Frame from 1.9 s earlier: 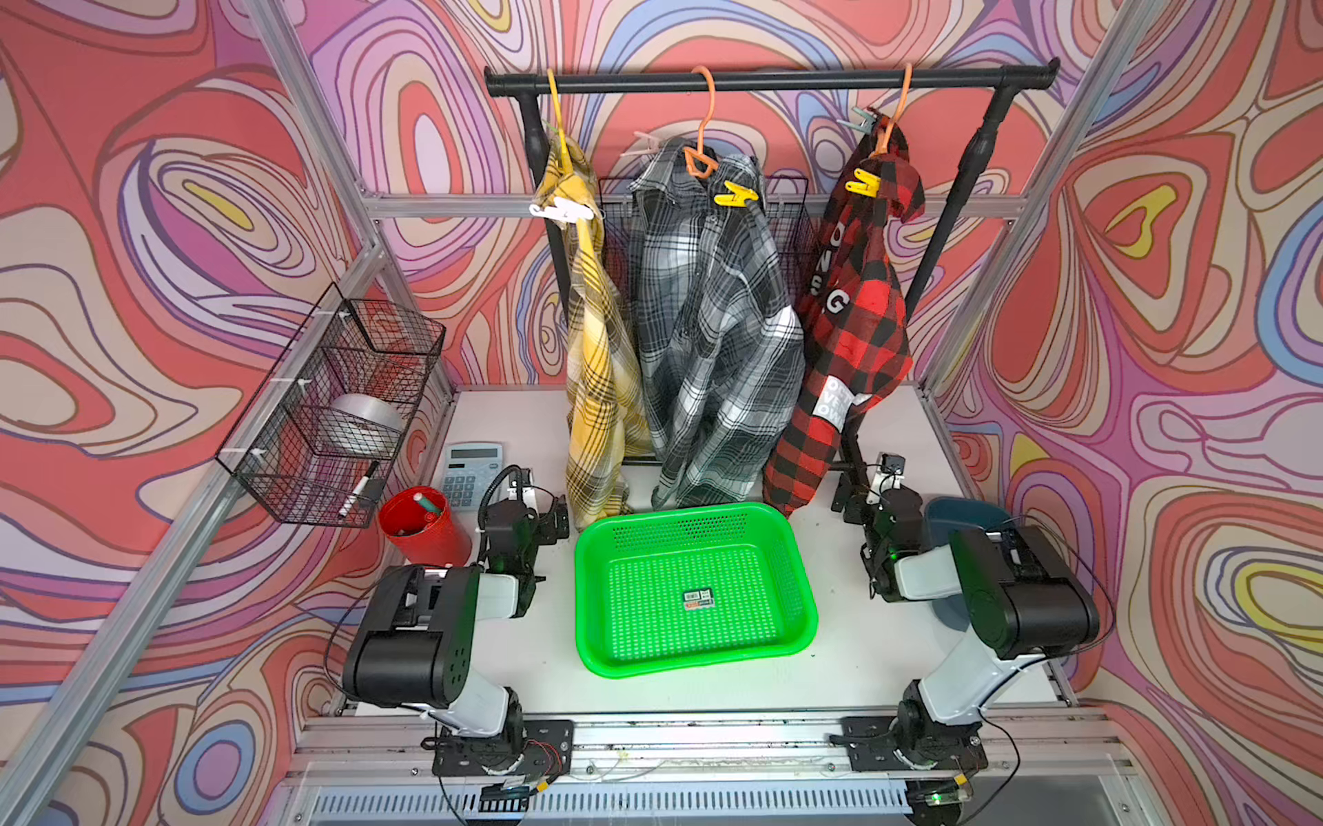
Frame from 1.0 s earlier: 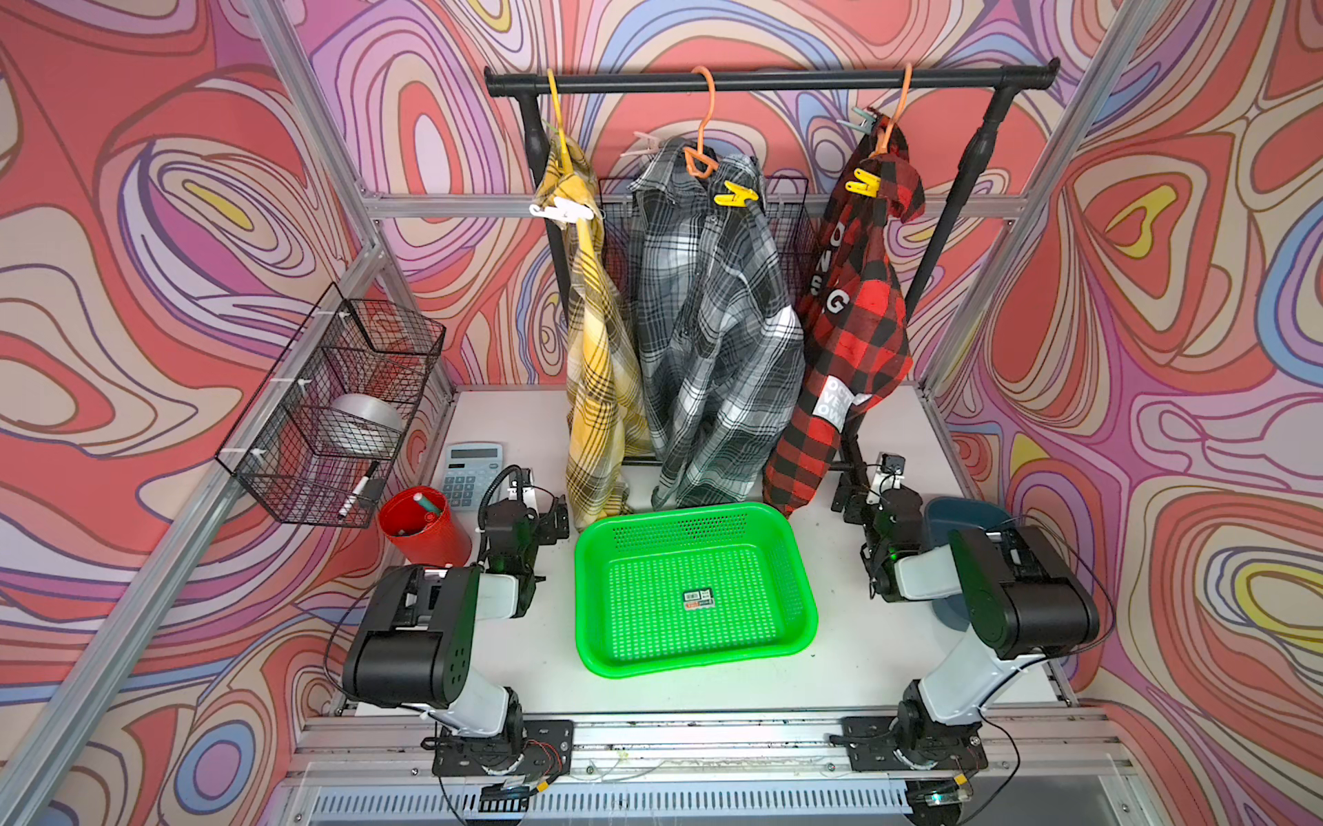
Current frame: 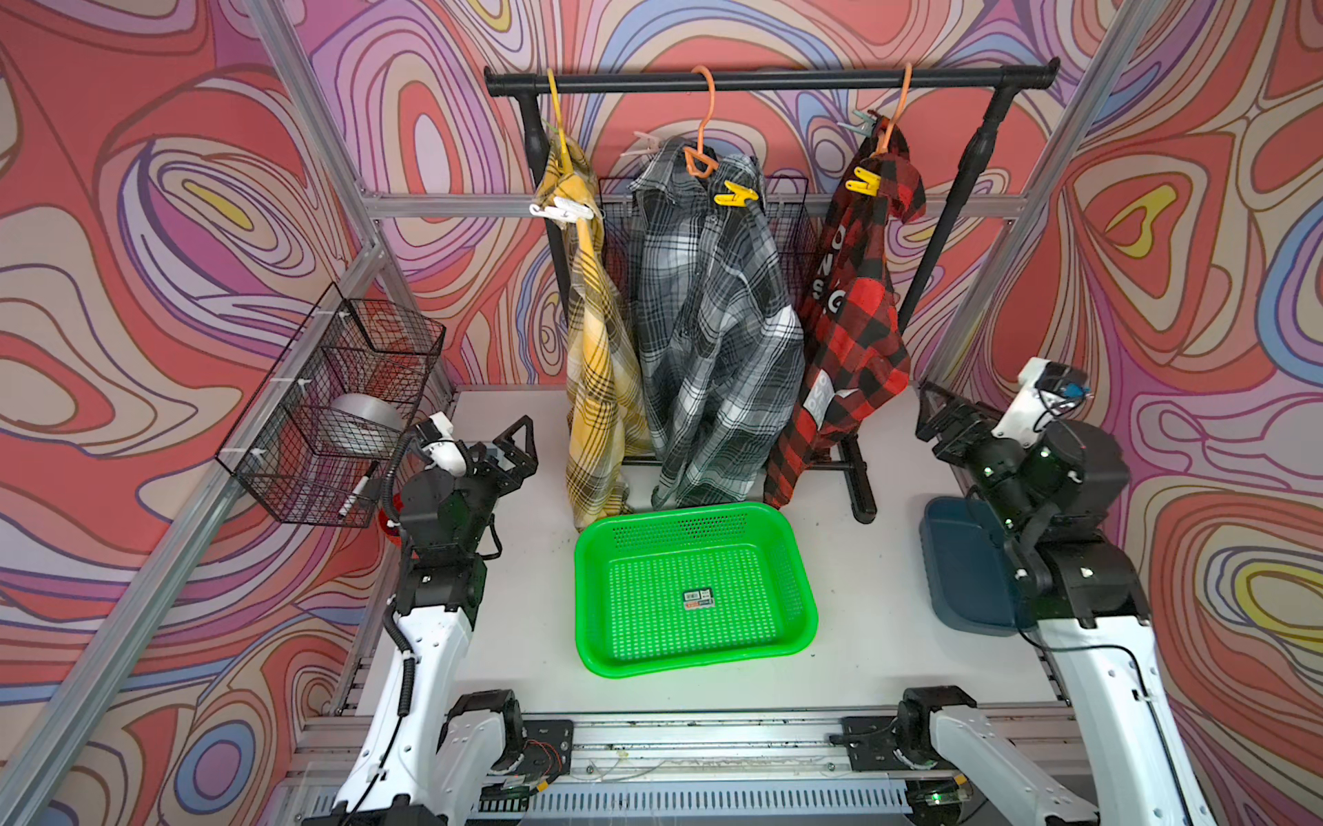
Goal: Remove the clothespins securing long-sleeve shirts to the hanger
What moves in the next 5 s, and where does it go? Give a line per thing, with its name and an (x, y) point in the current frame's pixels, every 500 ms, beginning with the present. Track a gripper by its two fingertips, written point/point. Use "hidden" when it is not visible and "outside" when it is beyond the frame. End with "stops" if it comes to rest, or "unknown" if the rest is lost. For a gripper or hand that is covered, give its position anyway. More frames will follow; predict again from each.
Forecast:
white clothespin: (560, 211) (560, 211) (560, 211) (560, 211) (578, 208) (602, 204) stops
robot's left gripper: (485, 443)/(525, 421) (506, 416)/(541, 402) (503, 416)/(535, 400) (506, 376)/(542, 366) (583, 347)/(621, 343) (603, 335)/(640, 332) (606, 337)/(641, 334) (608, 345)/(643, 341) (609, 350)/(644, 348) stops
robot's right gripper: (928, 384)/(976, 404) (874, 350)/(915, 345) (632, 371)/(687, 334) (581, 353)/(640, 321) (593, 351)/(653, 324) (633, 301)/(691, 283) (622, 274)/(663, 259) (616, 265)/(653, 253) (624, 252)/(650, 244) (625, 254)/(641, 249) (626, 252)/(632, 249)

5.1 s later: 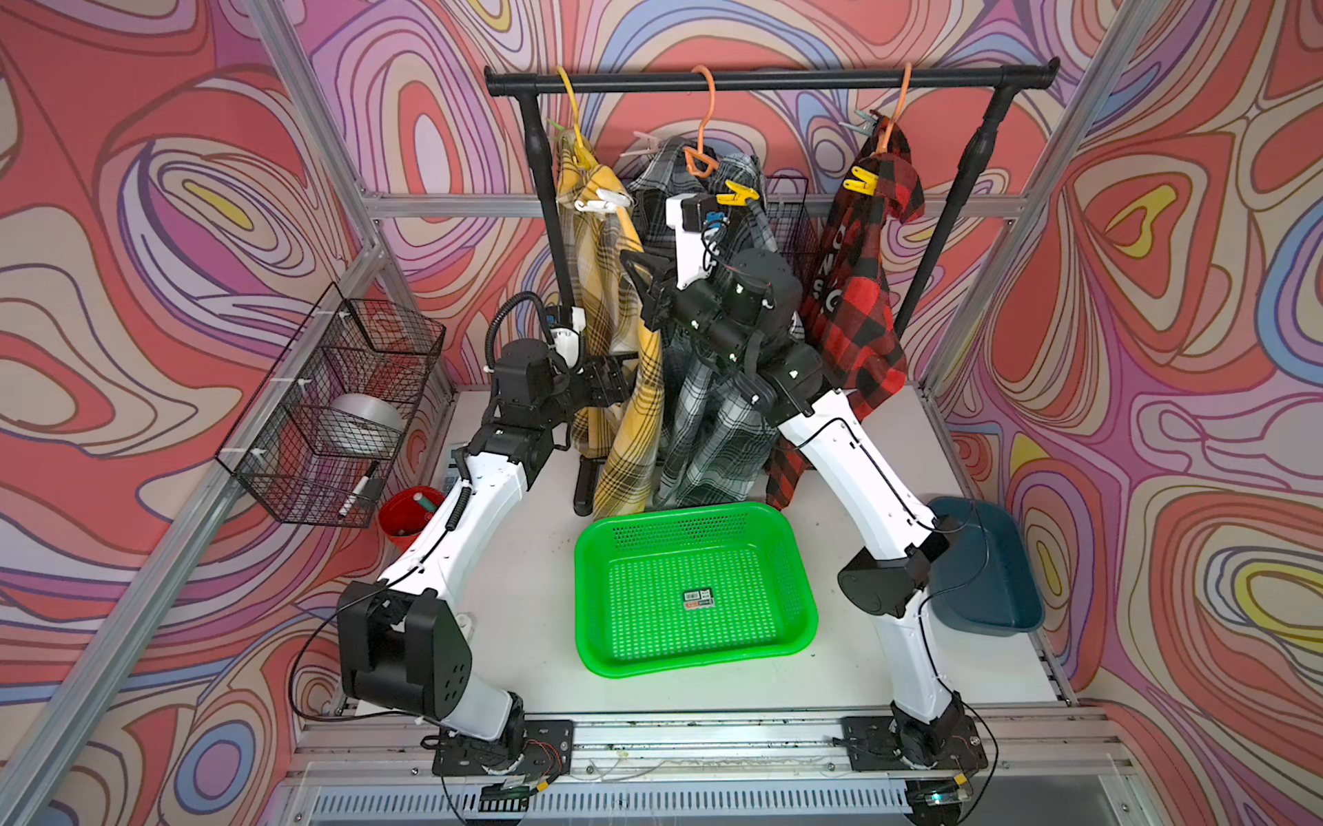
yellow plaid shirt: (616, 335) (616, 330) (618, 326) (620, 325) (625, 324) (632, 327) (641, 338) (660, 342) (663, 355) stops
yellow hanger: (591, 169) (593, 163) (597, 155) (599, 150) (607, 139) (616, 136) (625, 165) (641, 177) (638, 203) (626, 191) (619, 204)
white clothespin: (602, 202) (602, 192) (604, 182) (607, 175) (615, 160) (625, 153) (638, 182) (666, 194) (665, 218) (657, 207) (647, 212)
green clothespin: hidden hidden hidden hidden hidden (582, 132) (586, 155) (587, 167) (584, 196) (568, 191) (558, 209)
robot's left gripper: (606, 359)/(642, 358) (589, 367)/(631, 367) (576, 366)/(620, 366) (574, 366)/(619, 365) (570, 365)/(615, 364) (565, 364)/(610, 362) (559, 361)/(603, 355) (573, 371)/(612, 365) (605, 357)/(606, 357) (603, 318)/(603, 318) (561, 341)/(601, 342)
robot's right gripper: (626, 252)/(633, 249) (627, 240)/(634, 237) (628, 231)/(635, 228) (629, 225)/(636, 222) (635, 213)/(642, 210) (656, 201)/(663, 197) (665, 230)/(671, 225) (702, 243)/(709, 239) (704, 267)/(709, 262) (699, 253)/(704, 248) (692, 252)/(696, 246)

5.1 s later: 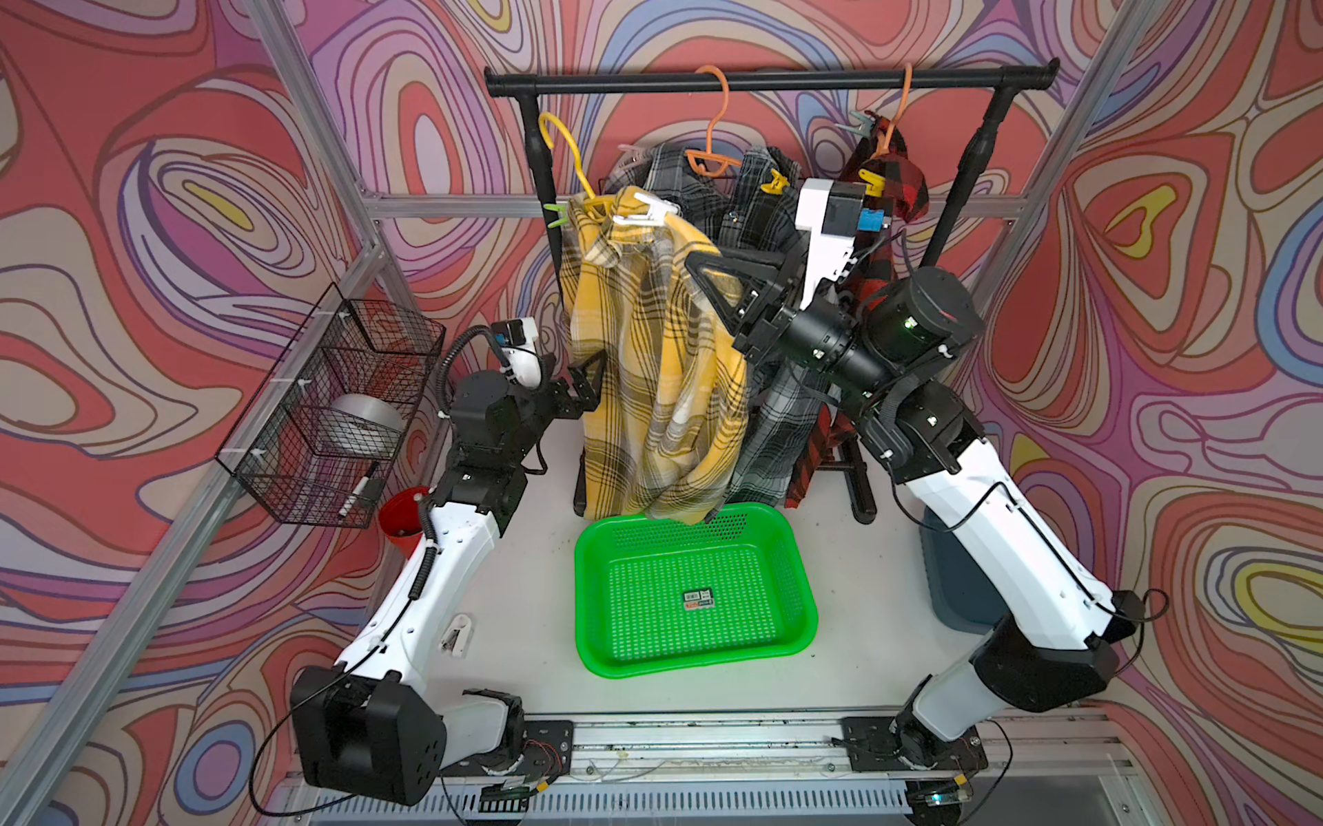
yellow plaid shirt: (657, 357) (655, 359) (652, 358) (650, 356) (649, 356) (647, 357) (638, 354) (656, 361) (671, 357) (670, 330) (697, 419)
yellow hanger: (618, 206) (610, 217) (604, 216) (598, 212) (594, 211) (590, 219) (576, 215) (586, 200) (599, 173) (608, 130) (608, 264)
white clothespin: (645, 213) (647, 223) (642, 222) (635, 219) (635, 219) (632, 223) (619, 217) (633, 190) (660, 156) (697, 118) (639, 221)
green clothespin: (556, 213) (548, 231) (538, 233) (531, 235) (525, 237) (519, 245) (506, 241) (502, 235) (495, 213) (477, 167) (544, 312)
robot's left gripper: (557, 356)/(602, 356) (588, 369)/(603, 368) (591, 323)/(592, 324) (556, 350)/(597, 353) (540, 385)/(583, 379) (577, 358)/(599, 358) (598, 339)/(598, 339) (626, 297)/(627, 297) (635, 296)/(636, 296) (634, 263)/(635, 264) (701, 362)/(702, 363)
robot's right gripper: (690, 256)/(694, 251) (695, 268)/(698, 263) (692, 269)/(694, 264) (686, 262)/(688, 256) (688, 261)/(690, 256) (685, 267)/(686, 262) (674, 260)/(676, 256) (701, 198)/(701, 192) (735, 217)/(735, 209) (750, 186)/(749, 177) (696, 250)/(696, 244)

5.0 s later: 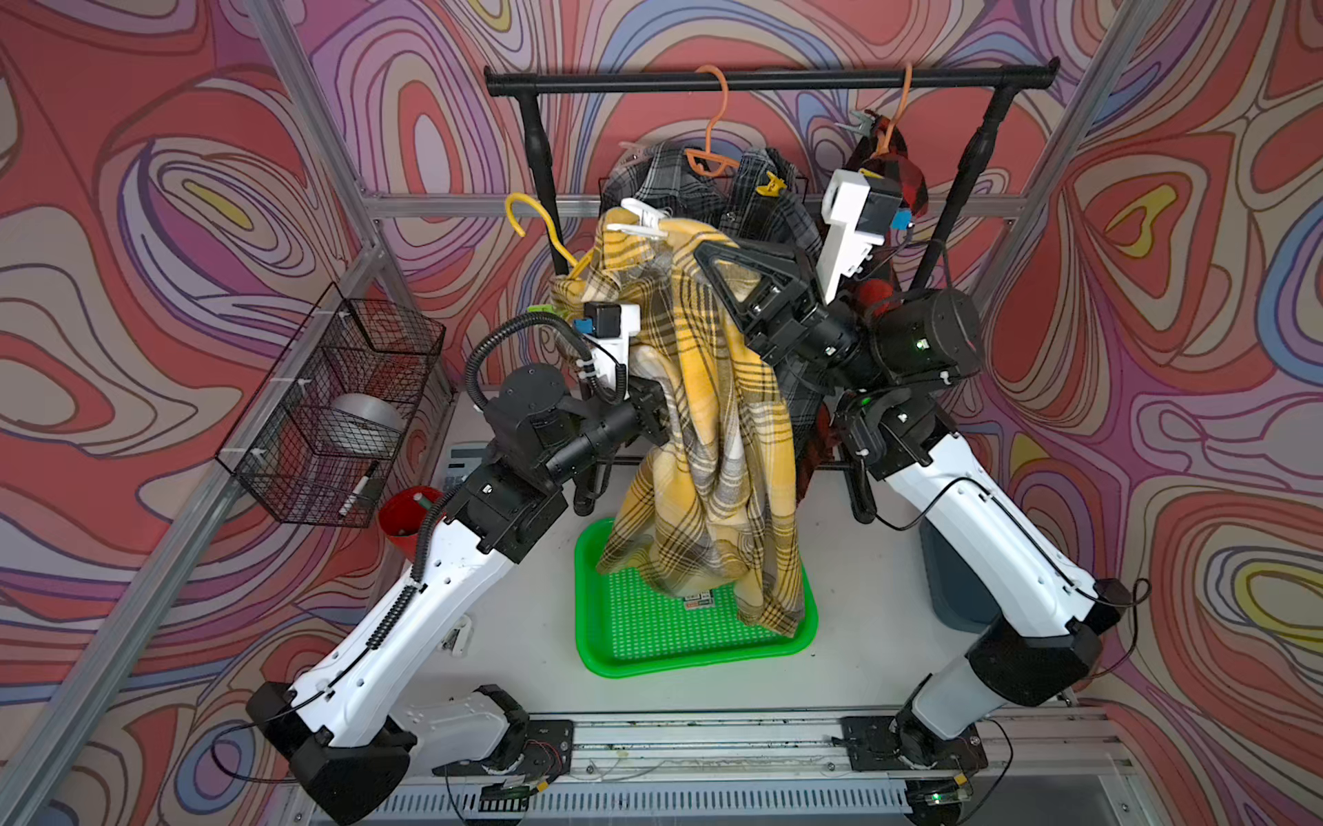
yellow plaid shirt: (697, 419) (681, 476) (679, 515) (680, 549) (680, 555) (680, 555) (680, 555) (678, 553) (675, 553) stops
yellow hanger: (608, 264) (601, 357) (612, 408) (627, 448) (631, 454) (626, 452) (624, 452) (621, 450) (618, 450) (614, 450) (606, 459)
white clothespin: (639, 221) (625, 317) (630, 378) (641, 430) (643, 438) (641, 438) (640, 437) (636, 434) (637, 434) (648, 438) (653, 447)
green clothespin: (544, 312) (547, 410) (566, 449) (589, 474) (597, 477) (593, 475) (590, 475) (586, 475) (581, 475) (568, 470) (548, 484)
robot's left gripper: (701, 362)/(702, 363) (667, 450)/(668, 450) (626, 515)/(627, 515) (575, 534)/(615, 532) (540, 492)/(575, 484) (573, 454)/(588, 444) (581, 440)/(595, 432) (588, 423)/(596, 419) (588, 410)/(589, 410) (597, 405)/(598, 405) (588, 413)/(590, 413)
robot's right gripper: (696, 250)/(696, 244) (675, 335)/(675, 330) (670, 422)/(670, 418) (682, 449)/(683, 445) (681, 447)/(683, 443) (680, 447)/(682, 443) (680, 448)/(681, 444) (677, 445)/(678, 441) (677, 445)/(677, 442) (688, 460)/(705, 435) (705, 487)/(719, 450)

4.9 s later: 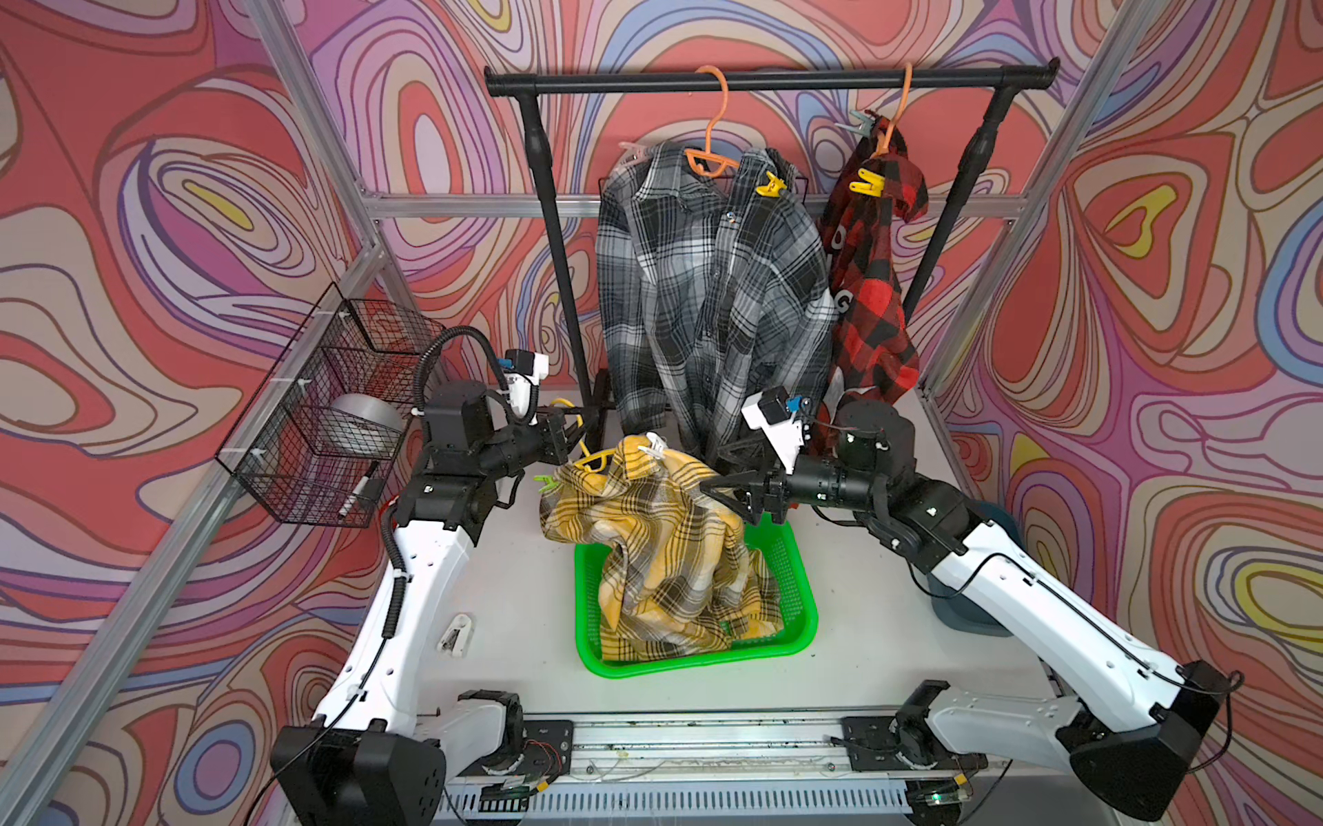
white clothespin: (653, 446) (651, 450) (649, 448) (649, 446) (649, 446) (649, 446) (648, 448) (652, 441) (696, 439) (808, 462) (926, 501)
robot's right gripper: (702, 485)/(718, 453) (696, 478)/(705, 441) (654, 472)/(665, 439) (641, 454)/(653, 424) (631, 458)/(641, 433) (631, 454)/(639, 435) (630, 452)/(637, 436) (635, 445)/(638, 438) (657, 418)/(662, 411) (814, 464)/(821, 464) (950, 477)/(956, 483)

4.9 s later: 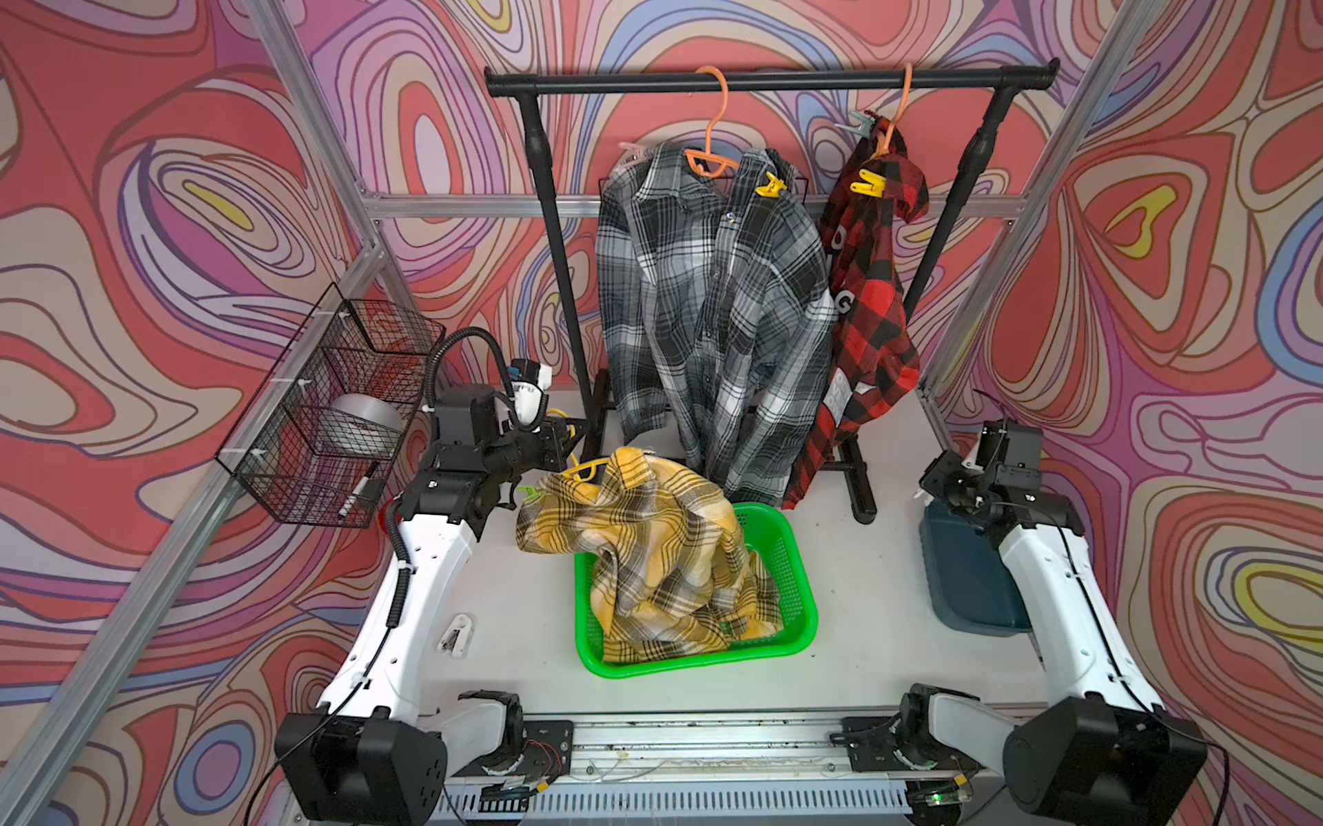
yellow plaid shirt: (659, 558) (659, 559) (659, 560) (659, 560) (659, 560) (659, 560) (661, 558) (665, 550) (668, 539) stops
yellow hanger: (595, 471) (595, 472) (595, 473) (595, 473) (598, 471) (600, 466) (604, 462) (624, 449) (647, 430) (656, 418) (648, 416)
white clothespin: (924, 498) (940, 522) (949, 535) (949, 535) hidden hidden hidden hidden hidden (949, 535) (949, 535)
green clothespin: (533, 494) (533, 495) (533, 496) (533, 495) (535, 493) (536, 487) (541, 478) (560, 462) (574, 445) (578, 435) (571, 434)
robot's left gripper: (580, 424)/(583, 424) (581, 428)/(583, 429) (582, 429)/(584, 429) (583, 430)/(586, 430) (585, 425)/(587, 426) (587, 421)/(589, 422) (589, 417)/(591, 417) (554, 392)/(580, 398) (546, 381)/(570, 406) (562, 404)/(580, 440) (569, 420)/(580, 452)
robot's right gripper: (936, 474)/(942, 479) (955, 507)/(970, 524) (959, 457)/(986, 485) (807, 428)/(831, 417) (674, 478)/(693, 452) (642, 486)/(657, 465) (651, 476)/(655, 471) (696, 464)/(699, 460) (726, 451)/(728, 448) stops

